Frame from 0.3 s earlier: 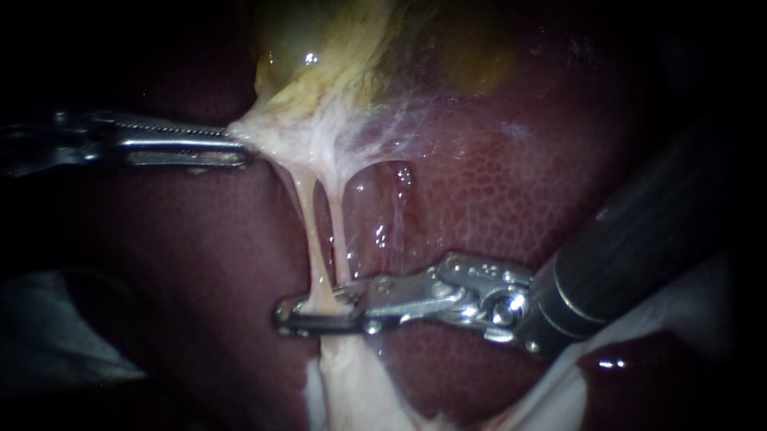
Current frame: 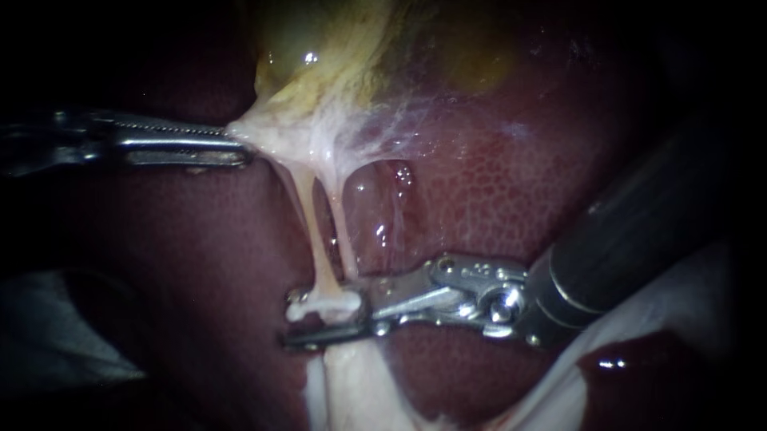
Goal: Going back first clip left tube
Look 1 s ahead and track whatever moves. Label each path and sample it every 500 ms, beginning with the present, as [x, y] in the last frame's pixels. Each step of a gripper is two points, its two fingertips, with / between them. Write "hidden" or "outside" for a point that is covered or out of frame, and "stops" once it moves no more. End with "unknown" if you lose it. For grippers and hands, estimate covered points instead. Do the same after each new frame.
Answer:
white surgical clip: [324, 306] [322, 291] [318, 296]
right gripper: [291, 296]/[284, 342] [326, 248]/[313, 308] [404, 229]/[401, 299]

